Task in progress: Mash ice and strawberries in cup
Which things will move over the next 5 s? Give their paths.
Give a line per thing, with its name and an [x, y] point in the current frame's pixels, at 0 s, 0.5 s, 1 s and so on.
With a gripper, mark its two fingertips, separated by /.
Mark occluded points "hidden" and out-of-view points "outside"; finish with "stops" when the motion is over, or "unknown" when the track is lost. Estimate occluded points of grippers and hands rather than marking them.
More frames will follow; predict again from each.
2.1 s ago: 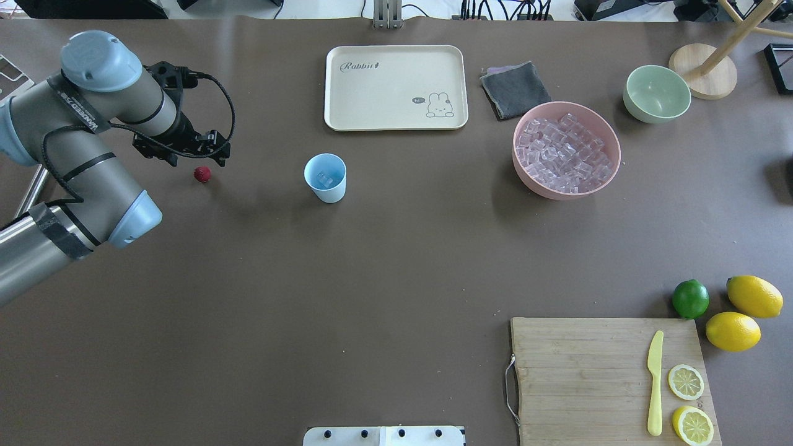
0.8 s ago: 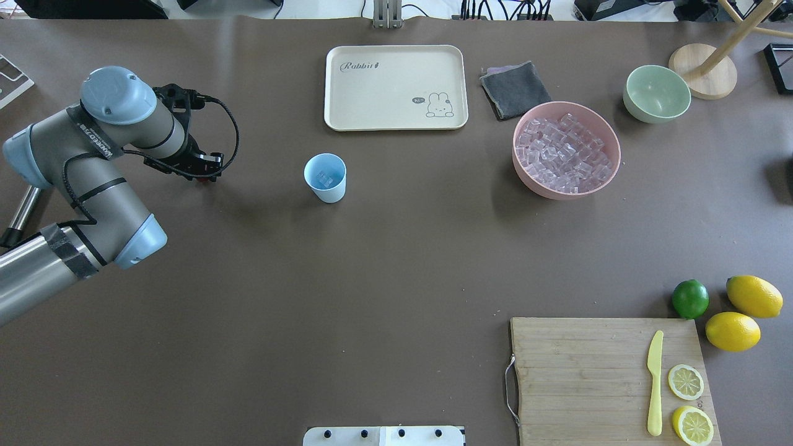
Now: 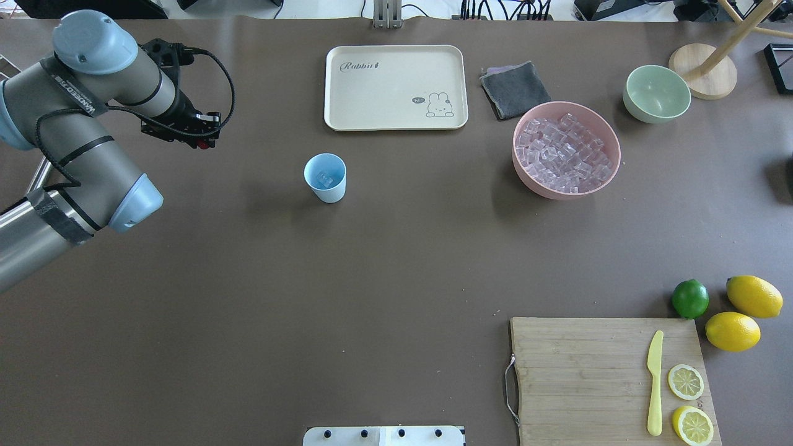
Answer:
red strawberry: [201, 141] [245, 128] [274, 134] [302, 143] [321, 156] [327, 177] [328, 183] stops
robot's left gripper: [200, 143]/[215, 142] [242, 129]/[257, 125] [271, 137]/[285, 131] [299, 149]/[313, 142] [317, 157]/[332, 149] [292, 165]/[334, 142] [208, 162]/[253, 148] [61, 151]/[107, 147] [4, 158]/[50, 159] [15, 176]/[57, 178] [21, 185]/[58, 187]

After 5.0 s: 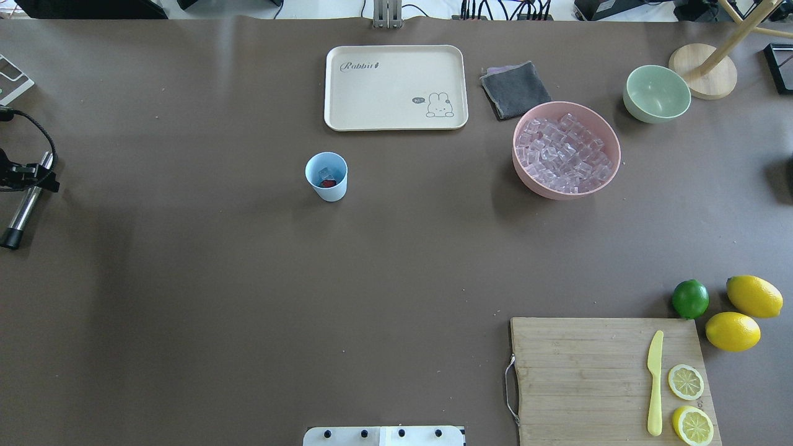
steel muddler with black tip: [30, 199] [37, 197] [81, 144] [130, 84] [217, 49] [244, 51] [257, 67] [295, 89] [310, 115] [314, 102] [311, 108]
robot's left gripper: [22, 185]/[58, 187] [40, 185]/[53, 186] [66, 147]/[79, 148] [129, 69]/[142, 70] [220, 30]/[233, 26] [224, 33]/[240, 29] [255, 55]/[272, 52] [294, 74]/[310, 71] [300, 99]/[315, 97] [303, 91]/[318, 88] [299, 96]/[314, 93]

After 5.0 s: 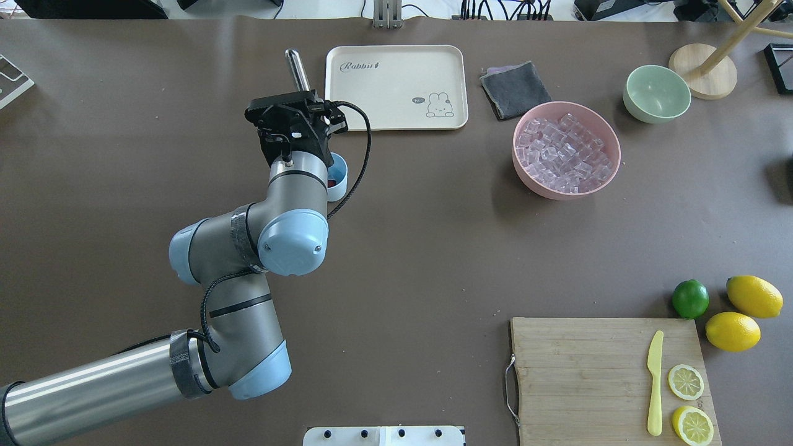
steel muddler with black tip: [311, 109] [306, 117] [269, 74] [171, 121] [73, 168] [2, 204] [10, 209] [18, 213] stops
robot's left gripper: [299, 97]/[314, 95] [299, 106]/[314, 103] [257, 61]/[271, 57] [142, 97]/[156, 95] [15, 169]/[30, 170] outside/[15, 193] outside/[5, 161] outside outside outside outside

